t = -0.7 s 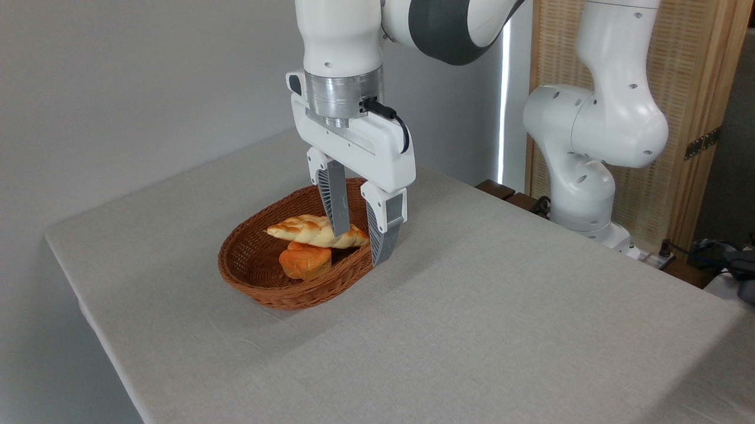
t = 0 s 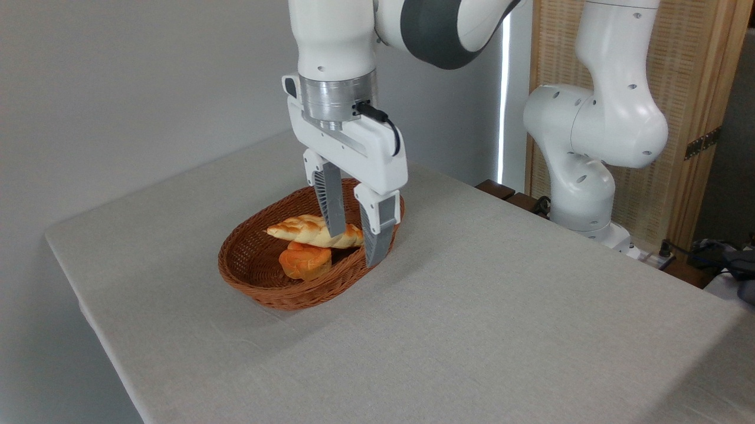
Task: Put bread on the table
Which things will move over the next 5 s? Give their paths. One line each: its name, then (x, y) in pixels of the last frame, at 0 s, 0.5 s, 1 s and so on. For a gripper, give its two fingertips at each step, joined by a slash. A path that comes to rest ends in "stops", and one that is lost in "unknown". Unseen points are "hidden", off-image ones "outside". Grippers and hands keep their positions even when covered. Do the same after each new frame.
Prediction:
long golden bread roll: (317, 232) (317, 232) (317, 232) (317, 232) (317, 232) (317, 232) (317, 232) (317, 232) (313, 233) (330, 233) (355, 249)
robot gripper: (337, 236)/(374, 265) (317, 226)/(348, 256) (297, 217)/(322, 246) (281, 210)/(301, 240) (285, 214)/(301, 242) (288, 217)/(302, 245) (291, 221)/(301, 244) (293, 227)/(298, 240) (288, 227)/(298, 239) (306, 230)/(323, 242) (327, 245)/(347, 260)

